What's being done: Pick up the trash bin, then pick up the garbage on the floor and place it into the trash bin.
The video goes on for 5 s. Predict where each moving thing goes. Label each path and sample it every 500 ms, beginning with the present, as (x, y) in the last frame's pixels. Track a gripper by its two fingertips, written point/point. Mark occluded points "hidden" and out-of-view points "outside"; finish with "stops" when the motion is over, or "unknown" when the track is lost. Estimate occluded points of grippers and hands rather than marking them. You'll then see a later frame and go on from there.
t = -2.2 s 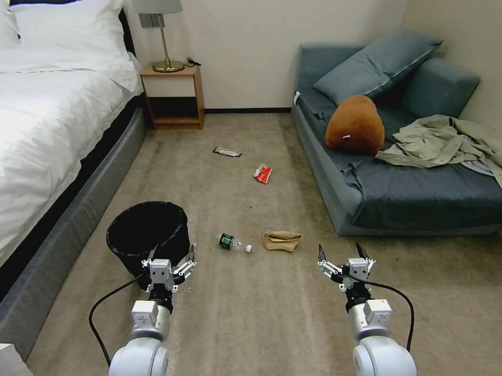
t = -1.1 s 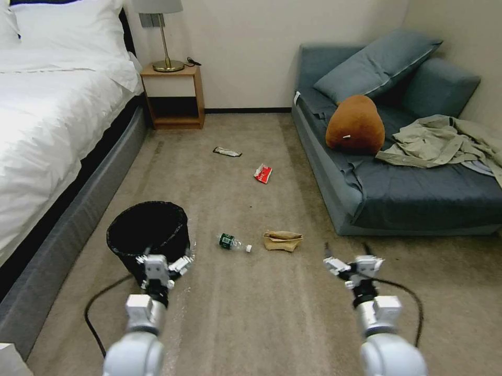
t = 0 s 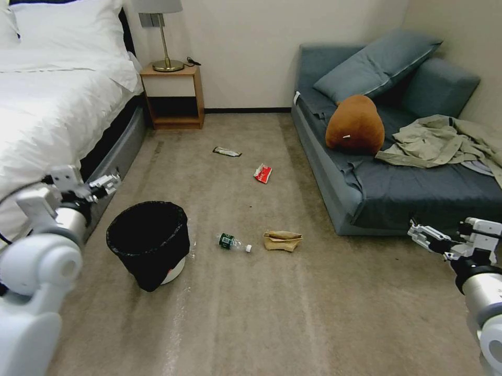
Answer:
trash bin with black liner: (149, 245) (149, 245) (149, 245) (149, 245) (149, 245) (149, 245) (149, 245) (145, 242) (138, 237) (132, 232) (130, 217)
robot's left gripper: (74, 175)/(116, 168) (61, 180)/(104, 173) (54, 186)/(95, 178) (49, 211)/(87, 201) (85, 224)/(117, 216) (95, 234)/(125, 226) (101, 240)/(130, 233) (105, 240)/(119, 237) (106, 230)/(108, 229) (99, 221)/(100, 221) (91, 209)/(93, 209)
robot's right gripper: (461, 226)/(412, 215) (456, 229)/(409, 219) (457, 229)/(409, 219) (443, 228)/(397, 220) (447, 233)/(400, 224) (445, 234)/(399, 225) (441, 230)/(396, 223) (438, 230)/(393, 223) (434, 234)/(390, 227) (430, 235)/(386, 229) (422, 237)/(380, 231)

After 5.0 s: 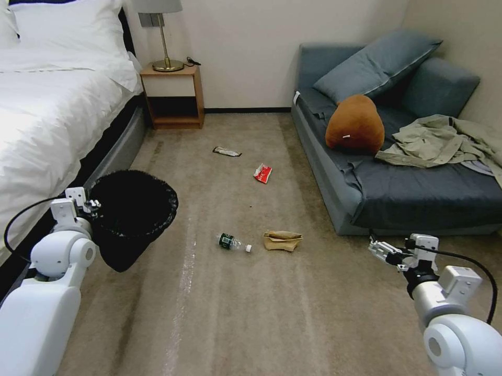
clear plastic bottle with green label: (234, 243) (234, 243) (234, 243) (234, 243) (234, 243) (233, 246) (233, 251) (232, 256) (232, 265) (232, 280) (232, 297)
brown paper bag: (282, 240) (282, 240) (282, 240) (282, 240) (282, 240) (283, 243) (284, 248) (284, 253) (286, 262) (288, 277) (291, 294)
robot's left gripper: (91, 209)/(93, 209) (90, 191)/(92, 191) (88, 195)/(90, 195) (93, 200)/(95, 200) (90, 202)/(92, 202) stops
robot's right gripper: (422, 237)/(380, 231) (410, 243)/(371, 237) (403, 248)/(366, 243) (398, 251)/(363, 246) (392, 254)/(357, 248) (390, 255)/(356, 250) (387, 256)/(352, 252) (383, 258)/(349, 254) (380, 259)/(346, 256) (378, 260)/(344, 257) (376, 261)/(343, 259)

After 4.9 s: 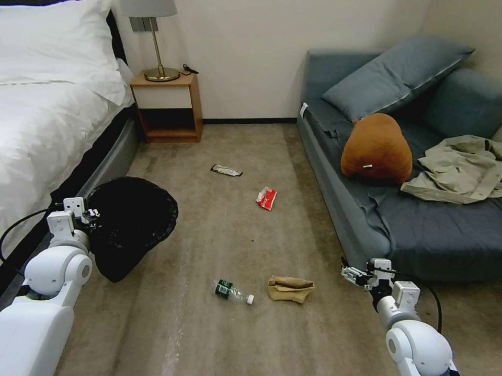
trash bin with black liner: (130, 225) (133, 227) (133, 231) (135, 235) (140, 240) (144, 248) (146, 256) (147, 260) (147, 260) (150, 262) (153, 263)
clear plastic bottle with green label: (232, 292) (230, 315) (229, 335) (228, 345) (228, 345) (228, 345) (228, 345) (227, 347) (225, 350) (230, 342) (252, 309)
brown paper bag: (290, 289) (293, 311) (296, 331) (297, 342) (297, 342) (297, 342) (297, 342) (297, 342) (297, 342) (298, 341) (300, 338)
robot's left gripper: (90, 206)/(91, 206) (93, 206)/(95, 206) (92, 211)/(94, 211) (94, 214)/(96, 214) (101, 221)/(102, 221) (104, 228)/(106, 228) (105, 236)/(107, 236) (108, 242)/(110, 242) (107, 242)/(109, 242) (111, 242)/(113, 242) (114, 245)/(116, 245)
robot's right gripper: (376, 261)/(343, 259) (372, 263)/(339, 261) (365, 264)/(333, 264) (316, 269)/(290, 281) (278, 289)/(259, 311) (254, 314)/(240, 343) (239, 330)/(226, 363) (230, 335)/(218, 369) (226, 338)/(215, 364) (226, 335)/(222, 344) (241, 327)/(240, 330)

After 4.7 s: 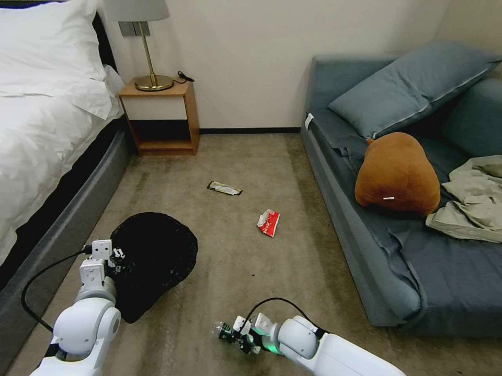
trash bin with black liner: (151, 263) (155, 262) (172, 257) (185, 248) (181, 248) (177, 248) (173, 248) (169, 248) (171, 247) (172, 249) (172, 252)
clear plastic bottle with green label: (235, 336) (264, 291) (277, 230) (228, 212) (205, 218) (181, 223) (165, 255) (158, 262) (159, 262) (160, 264) (161, 267)
robot's left gripper: (112, 243)/(114, 243) (115, 242)/(117, 242) (137, 235)/(139, 235) (147, 227)/(148, 227) (143, 229)/(144, 229) (140, 228)/(142, 228) (138, 228)/(140, 228) (132, 229)/(134, 229) (133, 227)/(135, 227) (137, 226)/(138, 226) (138, 231)/(139, 231)
robot's right gripper: (232, 333)/(231, 337) (255, 305)/(254, 307) (277, 227)/(276, 230) (224, 211)/(223, 214) (179, 223)/(178, 225) (177, 223)/(174, 229) (192, 218)/(178, 238) (225, 191)/(206, 214) (278, 180)/(257, 199) (292, 230)/(273, 252) (295, 273)/(278, 298)

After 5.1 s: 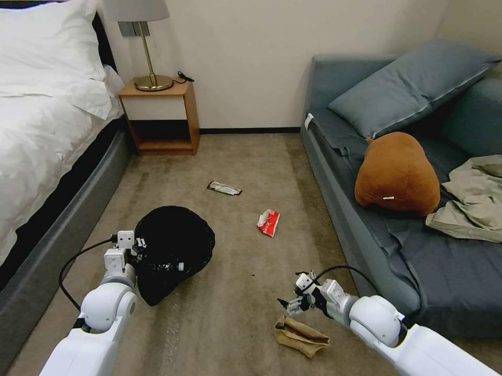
brown paper bag: (300, 337) (300, 337) (300, 337) (300, 338) (299, 338) (305, 321) (306, 292) (300, 247) (293, 202) (235, 207) (177, 212)
robot's left gripper: (138, 233)/(139, 233) (141, 236)/(143, 236) (142, 244)/(143, 244) (142, 244)/(144, 244) (141, 244)/(143, 244) (142, 244)/(144, 244) (141, 241)/(142, 241) (144, 239)/(146, 239) (145, 237)/(146, 237) stops
robot's right gripper: (297, 275)/(279, 300) (311, 302)/(293, 326) (314, 310)/(297, 334) (318, 316)/(301, 338) (309, 326)/(300, 338) (308, 327)/(308, 327) (318, 281)/(318, 281) (327, 234)/(327, 235) (293, 199)/(293, 199) (235, 191)/(235, 191) (184, 212)/(184, 212)

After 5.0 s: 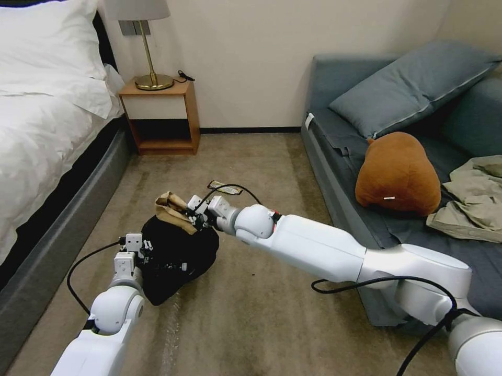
trash bin with black liner: (178, 254) (178, 254) (170, 248) (163, 246) (158, 250) (154, 252) (153, 254) (154, 258) (152, 262) (146, 265) (142, 266)
clear plastic bottle with green label: (166, 266) (167, 268) (159, 261) (153, 260) (149, 263) (145, 266) (144, 266) (144, 271) (142, 275) (136, 278) (133, 279)
brown paper bag: (177, 212) (183, 247) (176, 250) (169, 249) (165, 251) (161, 252) (160, 253) (161, 258) (159, 261) (154, 264) (151, 264)
robot's left gripper: (144, 234)/(145, 234) (146, 235)/(148, 235) (137, 231)/(139, 231) (125, 229)/(126, 229) (113, 232)/(114, 232) (117, 235)/(118, 235) (115, 238)/(117, 238) (116, 242)/(117, 242) (113, 246)/(114, 246) (107, 249)/(108, 249) (103, 250)/(104, 250)
robot's right gripper: (184, 212)/(184, 212) (188, 223)/(181, 233) (201, 205)/(181, 225) (240, 196)/(215, 208) (275, 207)/(250, 214) (303, 236)/(278, 238) (319, 245)/(293, 247) (322, 249)/(296, 251) (324, 254)/(297, 257) (326, 259)/(299, 262) (325, 264)/(299, 267)

